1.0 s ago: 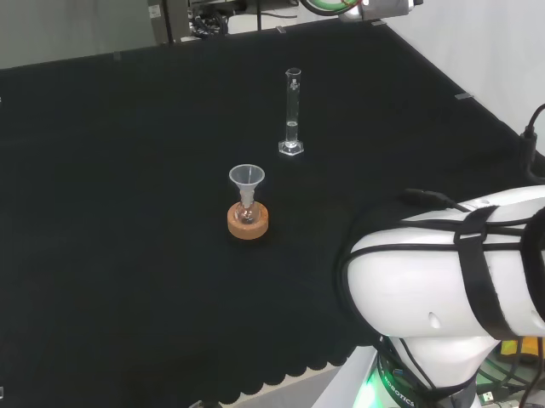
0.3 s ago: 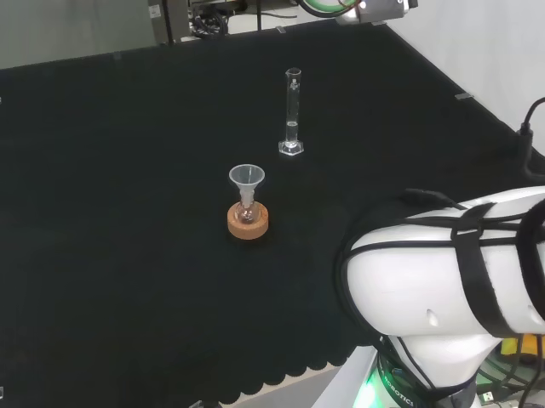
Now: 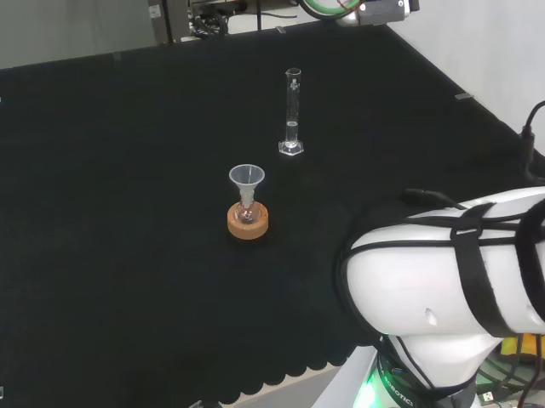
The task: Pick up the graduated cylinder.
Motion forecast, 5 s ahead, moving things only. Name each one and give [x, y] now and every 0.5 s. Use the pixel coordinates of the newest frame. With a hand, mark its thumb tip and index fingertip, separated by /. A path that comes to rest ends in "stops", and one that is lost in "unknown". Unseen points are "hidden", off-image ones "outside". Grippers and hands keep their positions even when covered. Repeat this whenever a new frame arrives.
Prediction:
robot hand: outside outside [295, 15]/[302, 1] [298, 36]/[305, 10] [302, 48]/[314, 24] [300, 58]/[311, 33] [302, 83]/[307, 54] [302, 97]/[303, 63] [297, 99]/[294, 67] [293, 105]/[289, 72] [289, 110]/[284, 77]

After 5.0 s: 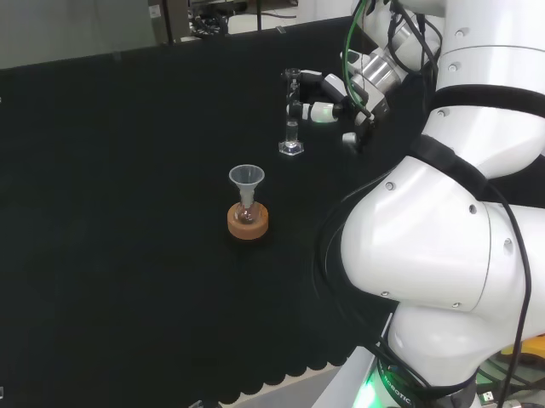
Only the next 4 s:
glass graduated cylinder: [292, 113] [292, 113] [292, 113] [292, 113] [292, 113] [292, 113] [295, 110] [298, 106] [302, 101]
robot hand: [289, 110]/[284, 77] [286, 111]/[281, 84] [284, 112]/[278, 90] [282, 114]/[276, 97] [285, 113]/[279, 96] [283, 114]/[277, 97] [286, 111]/[280, 96] [288, 107]/[284, 93] [291, 103]/[287, 89]

